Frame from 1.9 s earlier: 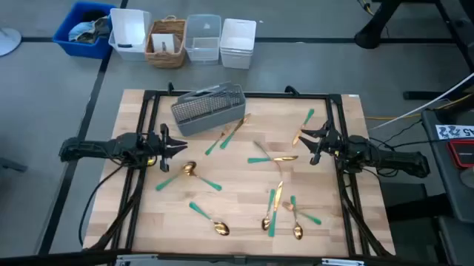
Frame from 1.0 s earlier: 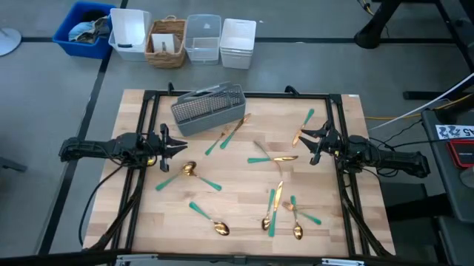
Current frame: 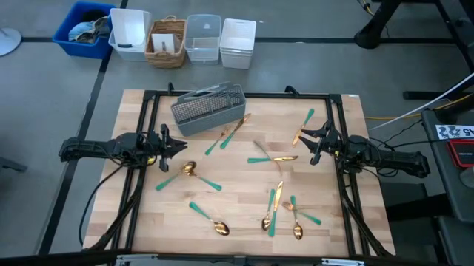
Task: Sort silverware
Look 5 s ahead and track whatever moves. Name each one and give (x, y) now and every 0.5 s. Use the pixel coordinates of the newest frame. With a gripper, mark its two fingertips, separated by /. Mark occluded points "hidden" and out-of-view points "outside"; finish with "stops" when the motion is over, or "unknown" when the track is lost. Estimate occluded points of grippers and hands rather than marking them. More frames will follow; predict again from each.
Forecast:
gold spoon with green handle: (178, 175) (178, 175) (178, 175) (178, 175) (178, 175) (178, 175) (177, 175) (177, 175) (177, 174) (177, 174) (189, 176)
robot's left gripper: (187, 144)/(188, 146) (185, 140)/(185, 143) (184, 139)/(184, 142) (181, 137)/(182, 140) (182, 158)/(182, 160) (174, 171)/(174, 172) (182, 172)/(182, 174) (183, 170)/(184, 172) (183, 169)/(183, 170) (184, 171)/(184, 171) (196, 171)/(196, 171)

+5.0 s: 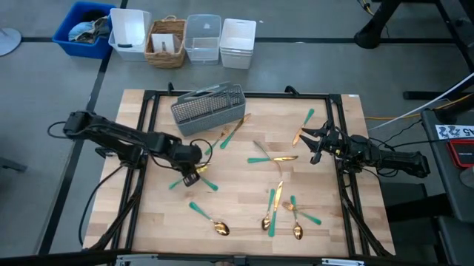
gold spoon with green handle: (189, 176) (191, 127) (188, 103) (191, 105) (192, 111) stops
robot's left gripper: (196, 171)/(196, 171) (202, 122)/(202, 122) (187, 96)/(187, 96) (192, 104)/(192, 104) (194, 109)/(195, 109) (193, 112)/(194, 112) (192, 113)/(197, 115) (192, 113)/(198, 116) (198, 128)/(203, 131) (204, 143)/(208, 148) (211, 147)/(215, 152)
robot's right gripper: (299, 135)/(302, 130) (299, 135)/(301, 130) (299, 135)/(302, 130) (299, 136)/(301, 130) (299, 136)/(301, 130) (299, 136)/(301, 130) (299, 136)/(301, 130) (303, 127)/(306, 123) (310, 118)/(313, 115) (292, 132)/(294, 128) (279, 157)/(281, 153)

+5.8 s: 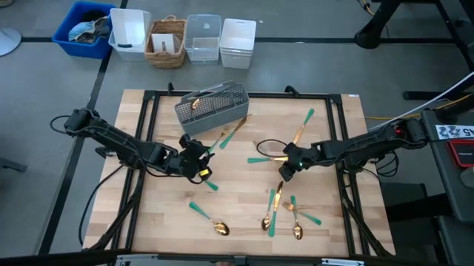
gold fork with green handle: (270, 157) (270, 157) (268, 159) (263, 157) (269, 129) (250, 114) (234, 104) (231, 108) (229, 112) stops
gray cutlery basket: (212, 108) (212, 108) (212, 108) (212, 108) (212, 108) (212, 108) (212, 109) (210, 112) (208, 116) stops
robot's right gripper: (279, 170)/(283, 166) (280, 173)/(284, 169) (280, 170)/(281, 168) (278, 164)/(278, 163) (272, 114)/(273, 114) (259, 89)/(259, 89) (250, 88)/(249, 88) (239, 100)/(239, 99) (241, 100)/(240, 97) (254, 92)/(254, 88) (275, 107)/(276, 102)

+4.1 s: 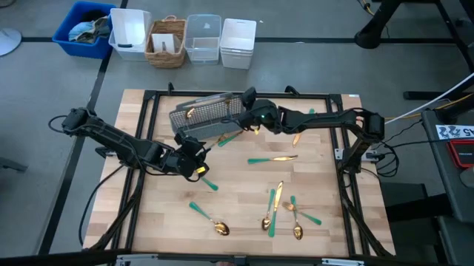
gold fork with green handle: (214, 145) (214, 145) (214, 145) hidden (213, 146) (213, 147) (215, 138) (218, 122) (222, 106) (219, 103) (213, 109)
robot's left gripper: (207, 143)/(211, 148) (208, 145)/(212, 150) (213, 146)/(217, 150) (211, 140)/(215, 144) (213, 140)/(217, 144) (215, 143)/(216, 143) (217, 144)/(217, 145) (231, 132)/(231, 132) (227, 99)/(227, 99) (228, 102)/(228, 102) (227, 106)/(229, 108)
robot's right gripper: (242, 98)/(241, 94) (258, 91)/(258, 88) (280, 114)/(281, 109) (285, 128)/(286, 123) (282, 139)/(283, 134) (279, 141)/(280, 137) stops

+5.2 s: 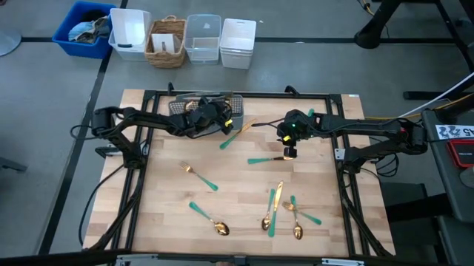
gold knife with green handle: (238, 134) (238, 134) (238, 134) (238, 133) (238, 134) (239, 140) (238, 148) stops
robot's left gripper: (228, 107)/(230, 110) (233, 111)/(236, 115) (241, 139)/(243, 142) (238, 137)/(240, 140) (235, 133)/(237, 135) (237, 146)/(238, 147) (237, 151)/(238, 152) (237, 149)/(239, 153) (236, 148)/(238, 153) (233, 147)/(236, 152) (232, 150)/(232, 151)

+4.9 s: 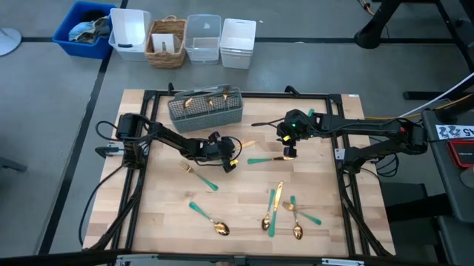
robot's right gripper: (277, 140)/(278, 135) (270, 147)/(269, 142) (268, 147)/(267, 142) (264, 144)/(264, 140) (258, 148)/(257, 143) (257, 147)/(255, 142) (256, 145)/(255, 141) (257, 145)/(255, 141) (256, 144)/(254, 140) (252, 143)/(251, 139) (251, 142)/(251, 142)

